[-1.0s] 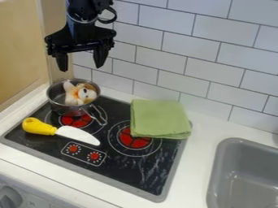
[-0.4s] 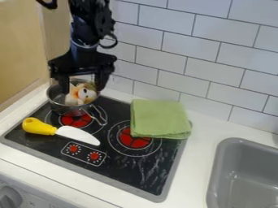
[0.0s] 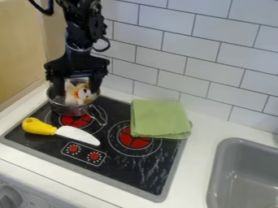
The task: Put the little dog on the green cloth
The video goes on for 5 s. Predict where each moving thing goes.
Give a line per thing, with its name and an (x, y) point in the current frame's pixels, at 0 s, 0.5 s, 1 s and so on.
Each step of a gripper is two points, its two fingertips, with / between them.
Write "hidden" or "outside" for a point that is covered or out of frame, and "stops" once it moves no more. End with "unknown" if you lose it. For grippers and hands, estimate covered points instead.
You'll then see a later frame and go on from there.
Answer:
white and tan plush dog: (79, 93) (79, 93) (79, 92) (78, 91) (76, 90) (75, 84) (91, 74) (120, 81) (149, 88) (160, 100) (160, 107)
black robot gripper: (60, 96)/(94, 93) (60, 97)/(92, 95) (64, 96)/(89, 93) (70, 94)/(86, 92) (72, 92)/(82, 91) (73, 86)/(82, 86) (90, 76)/(99, 76) (119, 83)/(127, 84) (147, 90)/(156, 91) (158, 100)/(167, 103) (157, 107)/(167, 109)

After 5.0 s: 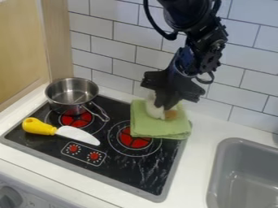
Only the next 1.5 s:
black robot gripper: (157, 107)/(167, 109) (152, 112)/(177, 120) (146, 100)/(181, 110) (142, 83)/(180, 92)

